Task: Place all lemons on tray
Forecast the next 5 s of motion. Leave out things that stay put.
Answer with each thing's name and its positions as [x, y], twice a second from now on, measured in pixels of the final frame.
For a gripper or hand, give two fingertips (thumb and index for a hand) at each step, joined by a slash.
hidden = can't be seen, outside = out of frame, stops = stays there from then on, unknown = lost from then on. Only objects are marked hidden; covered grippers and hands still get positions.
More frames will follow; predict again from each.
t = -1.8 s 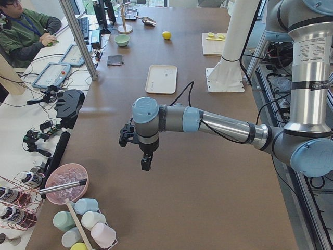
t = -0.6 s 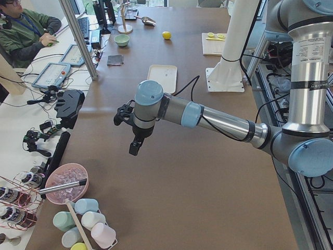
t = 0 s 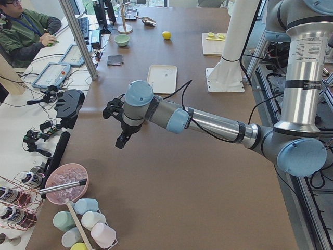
green lime: hidden hidden [142, 117] [142, 117] [142, 117] [142, 116] [142, 113] [143, 108] [148, 100] [152, 92] [157, 85]
hand on the right: [42, 37]/[40, 41] [41, 36]/[39, 41] [38, 27]/[35, 29] [33, 3]/[30, 1] [33, 4]/[29, 1] [32, 4]/[28, 2] stops
robot's left gripper: [122, 147]/[133, 132] [124, 135]/[135, 121] [135, 127]/[142, 114] [138, 122]/[144, 110] [139, 119]/[144, 108] [141, 121]/[145, 110] [141, 121]/[144, 112] [142, 112]/[144, 106] [149, 95]/[151, 89] [156, 88]/[157, 82] [154, 87]/[157, 76]
robot's right gripper: outside outside [173, 5]/[174, 0] [167, 16]/[168, 12] [167, 18]/[168, 14] stops

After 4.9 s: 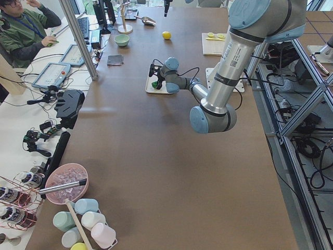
yellow lemon: [166, 35] [166, 35] [166, 35] [166, 35] [166, 36] [166, 36] [163, 44] [161, 53] [164, 65] [166, 70] [166, 71]
hand on the left: [55, 37]/[58, 41] [55, 37]/[58, 41] [55, 37]/[59, 41] [56, 38]/[59, 42] [45, 31]/[48, 32] [33, 22]/[36, 21] [30, 22]/[33, 22] stops
hand on the right: [30, 5]/[26, 2] [30, 5]/[26, 2] [29, 5]/[25, 2] [28, 6]/[24, 3] [29, 12]/[26, 9] [31, 19]/[27, 17] [31, 20]/[28, 18] stops
robot's left gripper: [156, 86]/[158, 75] [146, 98]/[151, 87] [145, 102]/[150, 91] stops
robot's right gripper: [167, 19]/[168, 15] [168, 22]/[169, 18] [167, 28]/[169, 23] [165, 35]/[167, 31] [165, 40]/[167, 35] [165, 41]/[167, 38] [162, 43]/[163, 40] [161, 58]/[161, 55] [163, 71]/[164, 67] [162, 71]/[163, 65] [158, 59]/[160, 54]

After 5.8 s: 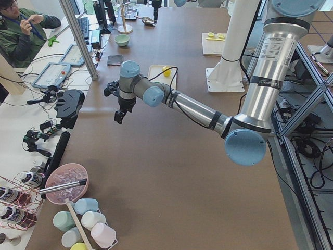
hand on the right: [31, 21]/[29, 20] [34, 19]/[32, 16] [35, 18]/[33, 14] [35, 22]/[32, 19] [34, 24]/[31, 21] stops
robot's left gripper: [120, 123]/[129, 113] [110, 146]/[123, 134] [129, 173]/[140, 158] [140, 185]/[148, 168] [148, 176]/[152, 158] [148, 168]/[152, 150] stops
robot's right gripper: [157, 25]/[157, 19] [167, 5]/outside [178, 1]/outside [179, 0]/outside [179, 1]/outside [179, 1]/outside [179, 1]/outside [179, 2]/outside [179, 3]/outside [181, 4]/[179, 1] [182, 4]/[179, 1]

